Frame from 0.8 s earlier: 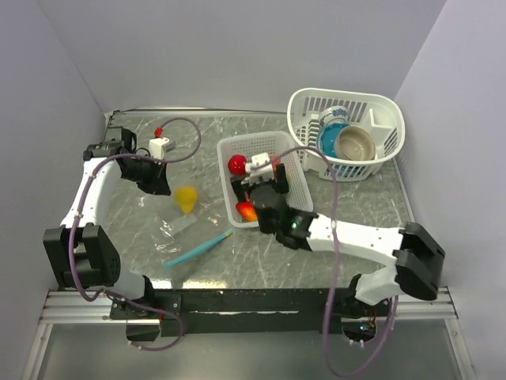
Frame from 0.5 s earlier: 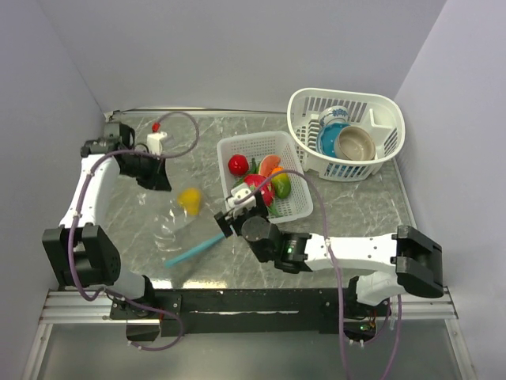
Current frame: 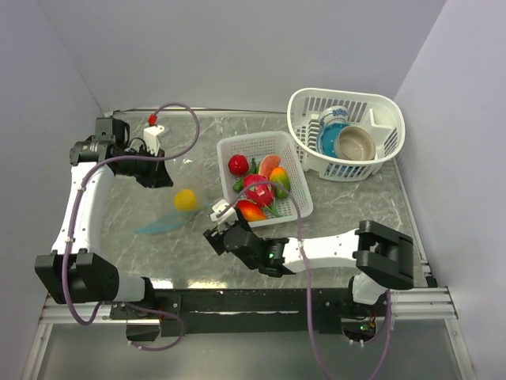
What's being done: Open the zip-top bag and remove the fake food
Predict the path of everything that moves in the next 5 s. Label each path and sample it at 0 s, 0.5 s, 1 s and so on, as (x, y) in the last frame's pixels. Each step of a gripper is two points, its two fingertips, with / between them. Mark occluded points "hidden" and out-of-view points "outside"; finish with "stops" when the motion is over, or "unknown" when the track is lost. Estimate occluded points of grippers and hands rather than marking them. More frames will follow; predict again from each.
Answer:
clear zip-top bag with blue zipper: (173, 198) (172, 215) (168, 215) (166, 214) (168, 215) stops
yellow fake pear: (185, 199) (183, 218) (181, 220) (179, 220) (182, 218) (183, 217) (182, 219) (188, 227) (200, 234) (234, 188) (278, 191)
robot's left gripper: (173, 183)/(173, 183) (165, 199)/(165, 199) (163, 200)/(163, 200) (169, 203)/(169, 203) (171, 205)/(171, 205) (172, 205)/(172, 205) (173, 206)/(173, 206) (177, 210)/(177, 210) (176, 210)/(176, 210) (167, 206)/(173, 207) (164, 160)/(183, 165)
robot's right gripper: (211, 233)/(228, 220) (201, 235)/(217, 222) (202, 238)/(219, 223) (175, 232)/(196, 215) (171, 230)/(192, 215) (193, 231)/(215, 217) (183, 241)/(204, 225) (174, 226)/(195, 212) (187, 233)/(202, 222) (203, 186)/(222, 176) (269, 165)/(295, 164)

